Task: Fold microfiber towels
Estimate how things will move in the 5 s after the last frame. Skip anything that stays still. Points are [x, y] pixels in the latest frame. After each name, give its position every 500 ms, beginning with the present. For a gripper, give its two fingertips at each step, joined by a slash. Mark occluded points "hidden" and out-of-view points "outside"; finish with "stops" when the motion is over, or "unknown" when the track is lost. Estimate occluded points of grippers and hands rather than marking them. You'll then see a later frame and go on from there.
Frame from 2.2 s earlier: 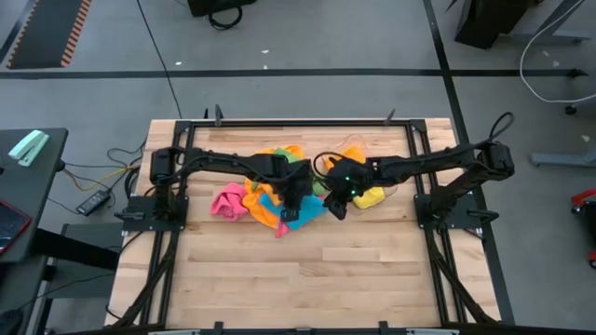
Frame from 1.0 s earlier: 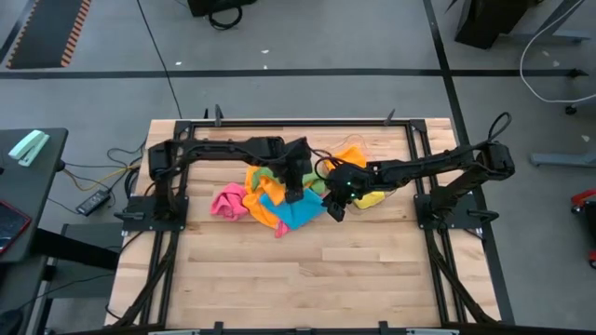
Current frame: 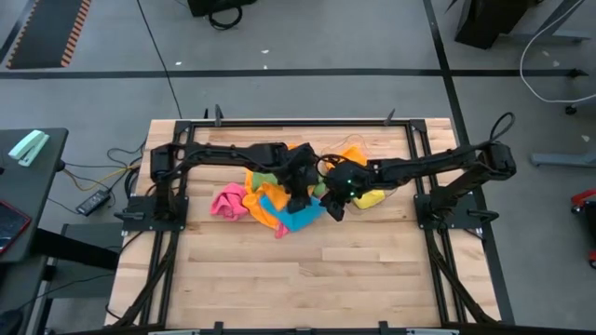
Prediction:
blue microfiber towel: [295, 212] [292, 215] [292, 214] [295, 210] [315, 204] [307, 262] [327, 273] [336, 271] [340, 271] stops
robot's left gripper: [311, 206]/[311, 207] [312, 211]/[312, 212] [312, 210]/[312, 211] [305, 181]/[304, 189] [297, 174]/[297, 180] [297, 209]/[296, 216] [312, 237]/[312, 244] [309, 257]/[311, 264] [313, 264]/[313, 265] [322, 266]/[322, 267] [328, 265]/[328, 267]
robot's right gripper: [319, 205]/[321, 200] [317, 215]/[317, 204] [313, 214]/[313, 209] [318, 205]/[318, 204] [315, 188]/[315, 187] [336, 244]/[336, 243] [367, 256]/[367, 255] [384, 256]/[386, 251] [382, 260]/[386, 251] [362, 254]/[364, 244] [349, 259]/[349, 248]

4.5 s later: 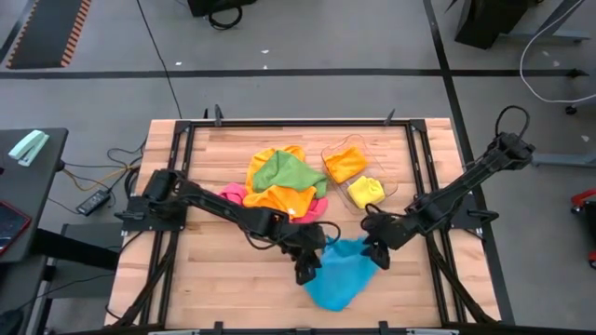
blue microfiber towel: [341, 272] [344, 268] [338, 253] [293, 228] [248, 272] [298, 280] [310, 271] [316, 266] [320, 262] [323, 258] [324, 258]
robot's left gripper: [321, 266]/[321, 267] [328, 265]/[329, 266] [332, 245]/[332, 246] [278, 227]/[278, 227] [290, 243]/[289, 244] [334, 265]/[334, 265] [358, 243]/[359, 245] [360, 232]/[362, 238] [337, 247]/[338, 259] [302, 269]/[303, 279] [290, 273]/[292, 283]
robot's right gripper: [361, 253]/[363, 243] [348, 260]/[347, 249] [347, 260]/[346, 249] [353, 245]/[353, 234] [351, 243]/[351, 231] [351, 243]/[352, 232] [351, 243]/[352, 232] [353, 243]/[353, 232] [360, 252]/[360, 240] [358, 267]/[358, 255] [364, 275]/[362, 263]

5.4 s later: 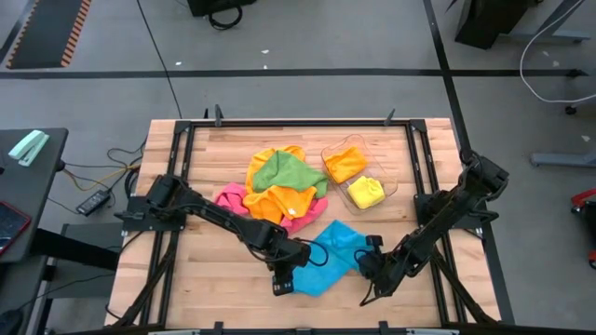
blue microfiber towel: [324, 258] [325, 259] [325, 260] [325, 260] [322, 262] [320, 263] [316, 228] [313, 223] [310, 252] [311, 257] [314, 262]
robot's left gripper: [285, 274]/[286, 284] [276, 271]/[275, 282] [279, 270]/[277, 281] [281, 272]/[278, 282] [278, 274]/[278, 275] [283, 253]/[283, 254] [274, 212]/[273, 212] [271, 219]/[271, 220] [275, 283]/[275, 284] [277, 302]/[277, 302] [272, 307]/[271, 310]
robot's right gripper: [364, 273]/[363, 267] [364, 272]/[364, 271] [364, 273]/[364, 272] [363, 273]/[363, 272] [364, 277]/[364, 276] [367, 275]/[367, 274] [360, 216]/[360, 215] [359, 211]/[359, 211] [367, 264]/[367, 263] [373, 277]/[373, 276] [379, 285]/[379, 284]

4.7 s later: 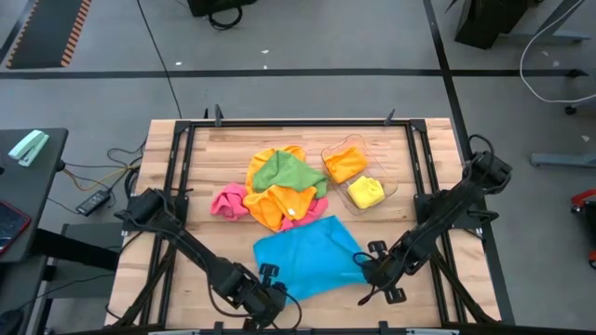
blue microfiber towel: [311, 259] [316, 265] [321, 270] [324, 274] stops
robot's left gripper: [274, 304]/[274, 306] [273, 307]/[271, 313] [277, 305]/[274, 319] [283, 288]/[283, 296] [272, 289]/[272, 294] [280, 284]/[280, 287] [277, 284]/[277, 287] stops
robot's right gripper: [376, 282]/[376, 281] [379, 286]/[378, 283] [398, 296]/[396, 285] [361, 265]/[360, 253] [337, 242]/[339, 232] [331, 242]/[332, 231] [330, 243]/[331, 232] [332, 241]/[332, 234] [336, 240]/[336, 238] [346, 235]/[346, 233] [356, 234]/[355, 230]

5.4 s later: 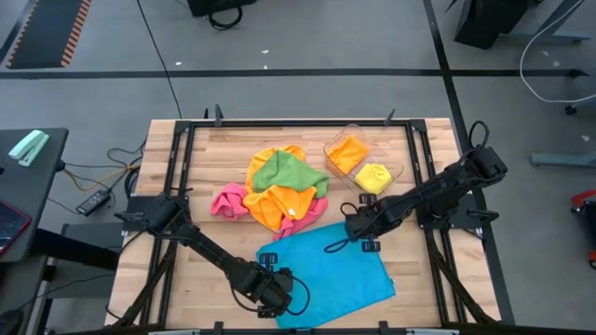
robot's left gripper: [273, 287]/[273, 289] [273, 286]/[273, 287] [274, 296]/[274, 300] [263, 298]/[259, 305] [266, 294]/[262, 299] [264, 295]/[263, 296] [255, 314]/[255, 314] [287, 293]/[287, 294] [311, 282]/[311, 282] [317, 279]/[317, 279] [317, 275]/[314, 282]
robot's right gripper: [362, 230]/[361, 220] [374, 235]/[374, 226] [367, 251]/[367, 241] [355, 259]/[355, 249] stops

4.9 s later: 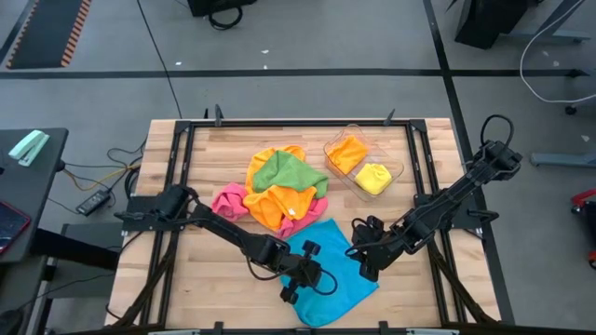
robot's left gripper: [317, 278]/[316, 280] [292, 273]/[287, 284] [286, 281]/[283, 287] [289, 285]/[286, 291] [290, 284]/[289, 284] [305, 248]/[305, 249] [309, 236]/[309, 237] [305, 234]/[305, 235] [304, 230]/[304, 231] [304, 229]/[302, 239] [291, 248]/[290, 254]
robot's right gripper: [351, 258]/[353, 248] [351, 257]/[353, 247] [350, 256]/[352, 246] [350, 256]/[352, 246] [350, 256]/[352, 246] [350, 256]/[352, 246] [350, 256]/[352, 246] [350, 256]/[352, 246] [350, 256]/[352, 246] [339, 269]/[340, 258] [329, 286]/[328, 275]

